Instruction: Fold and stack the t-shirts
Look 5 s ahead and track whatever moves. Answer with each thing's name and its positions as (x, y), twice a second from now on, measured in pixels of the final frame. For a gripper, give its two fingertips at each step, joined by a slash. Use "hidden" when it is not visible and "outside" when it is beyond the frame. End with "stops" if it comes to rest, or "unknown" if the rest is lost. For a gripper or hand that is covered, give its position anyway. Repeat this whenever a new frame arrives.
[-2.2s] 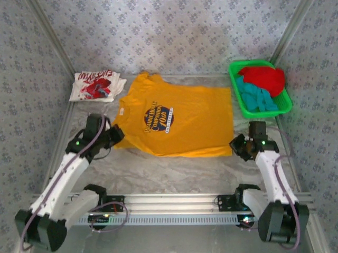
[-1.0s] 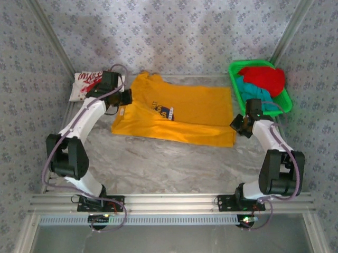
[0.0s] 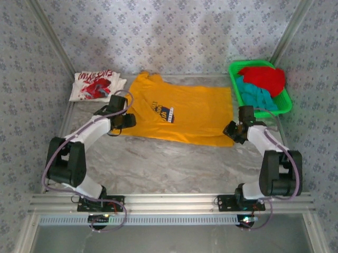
yellow t-shirt: (173, 112) (173, 112) (173, 112) (173, 112) (173, 114) (173, 120) (173, 120) (174, 124) (174, 132) stops
robot's left gripper: (124, 123)/(132, 121) (123, 125)/(129, 123) (123, 116)/(130, 114) (127, 121)/(133, 119) (130, 132)/(135, 130) (124, 141)/(130, 138) (132, 117)/(139, 115) (129, 133)/(135, 130) (126, 150)/(133, 146) (131, 117)/(141, 116) (135, 128)/(144, 129)
robot's right gripper: (226, 132)/(231, 136) (226, 124)/(227, 125) (227, 114)/(231, 117) (214, 128)/(217, 130) (211, 136)/(214, 138) (216, 142)/(220, 145) (212, 127)/(218, 131) (209, 133)/(215, 137) (214, 143)/(220, 147) (208, 128)/(215, 131) (207, 130)/(214, 134)

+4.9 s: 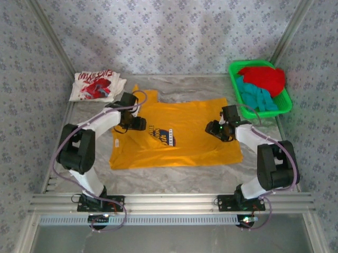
robot's left gripper: (133, 126)/(143, 127) (144, 129)/(144, 129) (144, 116)/(153, 117) (127, 126)/(135, 125) (134, 129)/(138, 129) (135, 128)/(135, 128) (128, 128)/(128, 128) (121, 123)/(126, 122) (121, 129)/(129, 128) (116, 141)/(123, 139) (115, 139)/(123, 137)
robot's right gripper: (207, 130)/(214, 134) (208, 130)/(215, 134) (208, 130)/(215, 133) (212, 127)/(219, 131) (212, 127)/(219, 131) (214, 127)/(221, 131) (215, 126)/(221, 131) (225, 130)/(232, 136) (223, 139)/(229, 143) (235, 139)/(235, 139) (234, 138)/(235, 138)

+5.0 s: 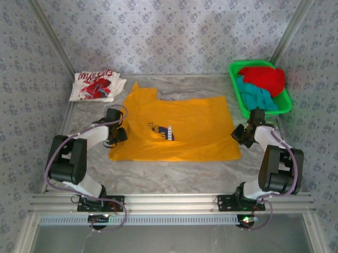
robot's left gripper: (115, 139)/(123, 137) (112, 132)/(121, 129) (169, 128)/(175, 134) (183, 142)/(186, 149) (186, 143)/(186, 143) (184, 139)/(184, 139) (180, 132)/(180, 132) (181, 136)/(183, 140) (184, 142)/(186, 147) (184, 147)/(185, 147) (183, 144)/(183, 144)
robot's right gripper: (234, 138)/(235, 138) (235, 131)/(240, 135) (226, 128)/(232, 132) (227, 129)/(233, 133) (228, 129)/(234, 134) (229, 134)/(235, 139) (229, 139)/(235, 145) stops

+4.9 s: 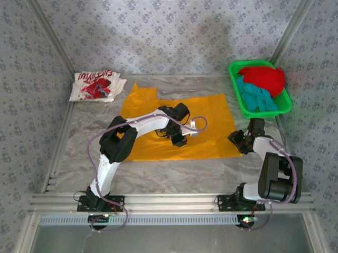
yellow t-shirt: (174, 127) (174, 127) (174, 127) (175, 127) (175, 126) (175, 126) (176, 128) (178, 136) (179, 139) stops
robot's left gripper: (183, 145)/(183, 145) (183, 137)/(185, 143) (183, 142)/(183, 142) (181, 139)/(181, 139) (178, 130)/(182, 137) (139, 124)/(146, 125) (128, 133)/(135, 132) (130, 142)/(137, 141) (126, 93)/(137, 91) (135, 82)/(145, 81) (134, 88)/(144, 88)
robot's right gripper: (230, 139)/(235, 145) (230, 139)/(235, 145) (230, 139)/(236, 145) (231, 139)/(236, 145) (233, 139)/(238, 146) (224, 130)/(225, 131) (222, 137)/(222, 138) (225, 153)/(226, 153) (226, 120)/(229, 122) (225, 112)/(229, 114) (227, 111)/(231, 114)

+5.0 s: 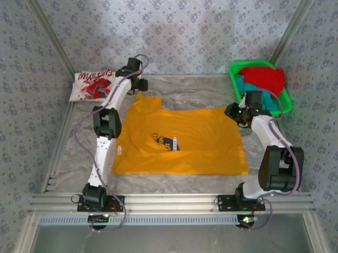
yellow t-shirt: (179, 139) (179, 139) (179, 139) (175, 137) (172, 135) (171, 134) (170, 133) (169, 130) (171, 127) (173, 124) (175, 121)
robot's left gripper: (134, 88)/(144, 88) (140, 91)/(143, 91) (140, 94)/(140, 94) (128, 92)/(128, 92) (124, 92)/(124, 92) (122, 90)/(122, 90) (123, 89)/(123, 89) (125, 83)/(125, 83) (135, 70)/(135, 70) (130, 79)/(130, 79) (122, 80)/(122, 80)
robot's right gripper: (227, 111)/(231, 114) (226, 110)/(231, 113) (226, 102)/(230, 105) (222, 101)/(228, 103) (219, 96)/(226, 98) (216, 97)/(224, 99) (213, 96)/(220, 98) (215, 96)/(215, 96) (224, 83)/(224, 83) (227, 88)/(227, 88) (230, 83)/(230, 84)

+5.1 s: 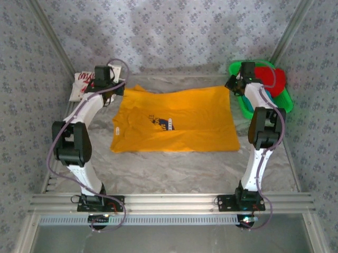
yellow t-shirt: (175, 121) (177, 122) (177, 125) (177, 129) stops
robot's left gripper: (121, 84)/(121, 84) (119, 91)/(119, 91) (116, 103)/(116, 103) (118, 109)/(118, 109) (116, 123)/(125, 122) (126, 100)/(136, 100) (141, 111)/(146, 112) (137, 114)/(141, 115) (138, 118)/(138, 118) (146, 141)/(149, 140) (125, 114)/(128, 112)
robot's right gripper: (230, 85)/(230, 86) (234, 90)/(235, 91) (237, 101)/(238, 101) (240, 109)/(241, 109) (240, 119)/(245, 122) (222, 110)/(225, 112) (219, 112)/(223, 114) (219, 112)/(223, 114) (223, 112)/(227, 114) (222, 113)/(227, 115) (222, 115)/(224, 116)

